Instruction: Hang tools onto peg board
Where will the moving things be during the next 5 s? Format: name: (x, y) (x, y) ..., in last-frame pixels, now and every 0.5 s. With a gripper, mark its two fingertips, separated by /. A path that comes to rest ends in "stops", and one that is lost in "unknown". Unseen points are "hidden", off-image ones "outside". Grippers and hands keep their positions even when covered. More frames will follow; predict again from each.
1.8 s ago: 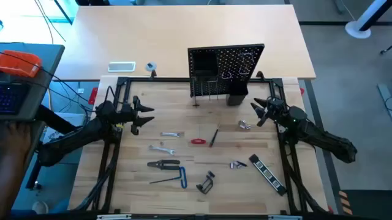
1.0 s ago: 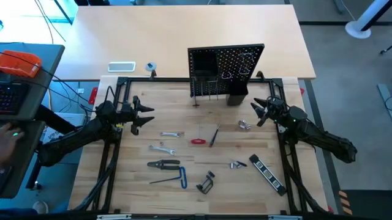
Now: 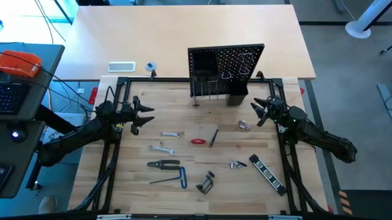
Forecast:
robot's right gripper: (250, 103)/(253, 99) (250, 103)/(253, 99) (250, 103)/(253, 99) (250, 103)/(253, 99) (250, 103)/(253, 99) (257, 96)/(258, 93) (289, 88)/(289, 81) (242, 84)/(244, 77) (239, 103)/(240, 98) (220, 105)/(221, 99) (225, 89)/(226, 81)

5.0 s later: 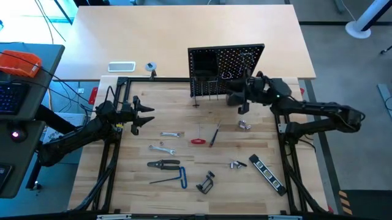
small dark-handled screwdriver: (214, 136) (214, 136) hidden hidden hidden hidden hidden hidden hidden (239, 90) (239, 86)
robot's right gripper: (224, 89)/(225, 82) (218, 103)/(217, 95) (217, 126)/(216, 119) (214, 137)/(212, 131) (213, 144)/(211, 139) (212, 144)/(212, 143) (209, 138)/(208, 137) (216, 112)/(216, 111) (226, 91)/(227, 90) (238, 87)/(239, 87) (238, 83)/(239, 83)

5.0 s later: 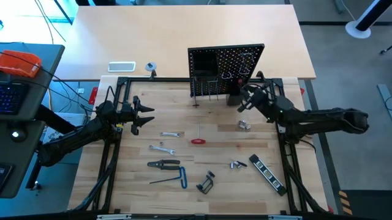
robot's left gripper: (155, 110)/(155, 118) (155, 110)/(155, 118) (155, 110)/(154, 117) (155, 110)/(154, 116) (156, 116)/(155, 122) (159, 134)/(158, 139) (160, 138)/(160, 145) (164, 139)/(164, 146) (165, 139)/(166, 146) (162, 140)/(163, 146) (162, 143)/(162, 145)
robot's right gripper: (238, 83)/(239, 83) (233, 83)/(235, 82) (233, 86)/(234, 84) (233, 89)/(236, 86) (232, 93)/(237, 87) (228, 108)/(232, 101) (227, 122)/(229, 114) (227, 124)/(229, 116) (227, 126)/(229, 119) stops

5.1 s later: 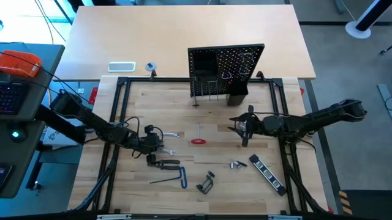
robot's left gripper: (162, 143)/(163, 145) (176, 142)/(176, 144) (186, 144)/(185, 146) (188, 148)/(187, 150) (190, 150)/(189, 152) (190, 150)/(189, 152) (190, 144)/(186, 150) (181, 133)/(178, 141) (176, 135)/(175, 143) (173, 140)/(172, 148) (168, 149)/(166, 157)
robot's right gripper: (227, 128)/(229, 120) (222, 140)/(222, 132) (194, 152)/(192, 145) (187, 152)/(185, 145) (186, 151)/(184, 145) (185, 150)/(184, 147) (187, 147)/(187, 144) (196, 132)/(197, 129) (203, 89)/(204, 85) (200, 66)/(201, 63) (204, 66)/(205, 62)

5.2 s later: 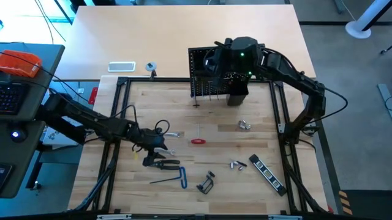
robot's left gripper: (167, 150)/(165, 158) (164, 150)/(163, 158) (164, 161)/(162, 169) (167, 162)/(165, 171) (172, 163)/(170, 172) (177, 165)/(175, 174) (182, 164)/(179, 173) (186, 159)/(183, 167) (189, 152)/(187, 160) (192, 137)/(191, 145) (195, 138)/(195, 145)
robot's right gripper: (204, 66)/(205, 61) (203, 68)/(206, 60) (211, 73)/(212, 64) (223, 97)/(223, 89) (236, 126)/(235, 117) (241, 156)/(240, 147) (239, 174)/(239, 166) (232, 176)/(233, 168) (231, 166)/(232, 159) (226, 164)/(227, 158) (225, 161)/(227, 155)

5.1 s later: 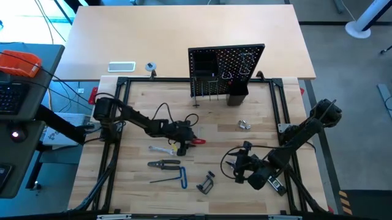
red T-handle hex key: (198, 138) (202, 140) (208, 149) (213, 156) (215, 157) (215, 156) (215, 155) (215, 153) (231, 135) (252, 106) (263, 76)
robot's left gripper: (197, 139)/(196, 146) (199, 143)/(199, 145) (205, 152)/(204, 155) (210, 157)/(209, 159) (213, 157)/(211, 159) (211, 158)/(210, 160) (212, 157)/(209, 161) (211, 150)/(207, 155) (200, 143)/(196, 149) (193, 149)/(189, 155) (194, 149)/(191, 155)
robot's right gripper: (225, 161)/(227, 155) (225, 160)/(227, 153) (222, 163)/(223, 156) (219, 167)/(219, 160) (216, 163)/(216, 156) (211, 160)/(211, 158) (211, 159)/(211, 158) (214, 157)/(215, 155) (224, 146)/(225, 144) (253, 107)/(254, 105) (263, 79)/(264, 76)

